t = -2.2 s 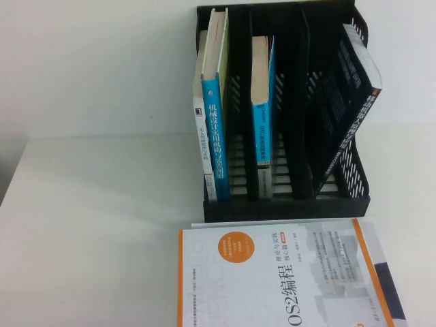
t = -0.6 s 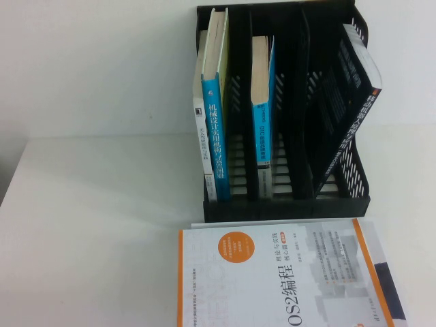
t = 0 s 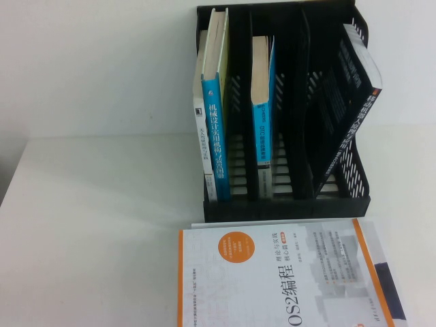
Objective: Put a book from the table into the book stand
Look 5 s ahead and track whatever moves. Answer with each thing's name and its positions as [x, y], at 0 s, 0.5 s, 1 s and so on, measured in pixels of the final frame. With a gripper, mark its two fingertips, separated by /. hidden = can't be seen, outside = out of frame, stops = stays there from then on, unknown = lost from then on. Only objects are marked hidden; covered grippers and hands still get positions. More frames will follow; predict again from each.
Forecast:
white and orange ROS2 book: [278, 289] [278, 289] [278, 289] [278, 289] [278, 289] [278, 289] [278, 289] [270, 290] [251, 292] [245, 292] [234, 292]
robot's left gripper: outside outside outside outside [114, 250]/[114, 250] [120, 258]/[120, 258] [122, 269]/[126, 266] [126, 287]/[151, 261] [140, 291]/[163, 264] [167, 303]/[182, 273] [169, 297]/[183, 267]
robot's right gripper: outside outside outside outside outside [394, 253]/[394, 253] [393, 259]/[393, 259] [375, 271]/[375, 271] [350, 280]/[350, 280] [342, 278]/[342, 278] [332, 285]/[332, 285]

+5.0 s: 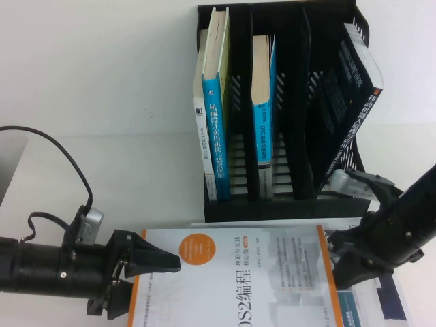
white and orange ROS2 book: [234, 292] [226, 292] [225, 288] [181, 247] [142, 140] [210, 90] [289, 72] [305, 64] [306, 63] [288, 72] [277, 74]
thin white book: [204, 114] [204, 114] [204, 114] [204, 114] [204, 114] hidden [227, 116] [232, 116] [232, 116] [230, 116] [225, 116]
tall blue-spined hardcover book: [217, 104] [217, 104] [217, 104] [217, 104] [223, 103] [250, 103] [249, 104] [252, 104] [250, 104] [247, 104] [242, 104]
small blue and grey paperback: [262, 116] [262, 116] [262, 116] [262, 116] [264, 116] [274, 116] [279, 118] [278, 118] [275, 118] [271, 118] [266, 118]
robot's left gripper: [169, 297]/[183, 267] [169, 294]/[176, 281] [172, 279]/[175, 274] [141, 220]/[145, 216] [72, 97]/[80, 92] [210, 22]/[222, 19] outside outside outside outside [238, 1]/[247, 1]
robot's right gripper: [332, 285]/[332, 285] [325, 290]/[325, 290] [341, 276]/[341, 276] [381, 228]/[381, 228] [397, 244]/[397, 244] [399, 247]/[399, 247] [402, 247]/[402, 247] [391, 242]/[391, 242] [390, 243]/[390, 243] [391, 246]/[391, 246] [392, 236]/[392, 236]

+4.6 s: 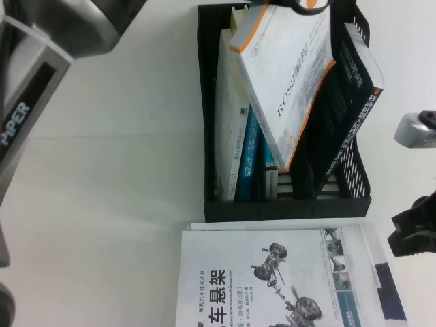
white and orange ROS2 book: [285, 74] [276, 75] [266, 76] [261, 79] [261, 87] [251, 87] [255, 96] [262, 101] [266, 103] [270, 104] [276, 101]
thin white book: [230, 116] [223, 116] [216, 116] [211, 116] stops
tall blue-spined hardcover book: [247, 104] [241, 104] [234, 105] [230, 105] stops
small blue and grey paperback: [270, 118] [265, 118] [260, 119] [255, 119] [254, 119] [253, 120] [254, 120] [256, 119] stops
robot's left gripper: outside outside outside [259, 7]/[268, 6] [255, 18]/[268, 17] [231, 14]/[240, 14] [238, 15]/[246, 15] [250, 34]/[264, 34] outside outside outside
robot's right gripper: [391, 246]/[391, 246] [390, 230]/[390, 230] [387, 229]/[387, 229] [385, 229]/[385, 229] [385, 231]/[385, 231] [386, 233]/[386, 233] [386, 233]/[386, 233] [385, 233]/[385, 233] [382, 231]/[382, 231] [273, 264]/[273, 264] [260, 154]/[260, 154]

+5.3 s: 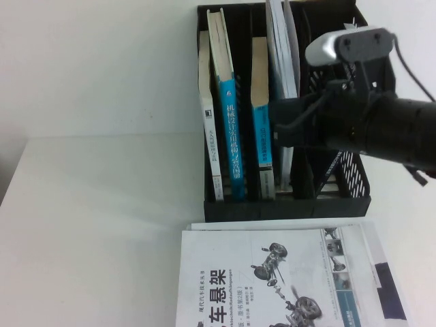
white and orange ROS2 book: [285, 90] [274, 103] [280, 101] [289, 96] [295, 100] [291, 101] [285, 102] [280, 102] stops
robot's left gripper: outside outside outside outside outside outside [147, 114]/[147, 114] [152, 175]/[152, 175] [118, 177]/[118, 177] [4, 295]/[4, 295] outside
robot's right gripper: [270, 109]/[270, 109] [330, 25]/[330, 25] [283, 206]/[283, 206] [262, 125]/[262, 125] [258, 77]/[258, 77] [396, 17]/[396, 17] [429, 162]/[429, 162] [406, 234]/[406, 234] stops

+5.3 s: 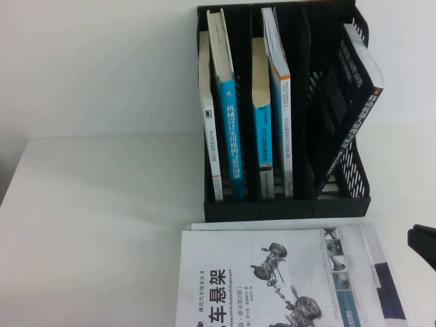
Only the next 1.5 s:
robot's right gripper: [404, 236]/[404, 236] outside outside outside

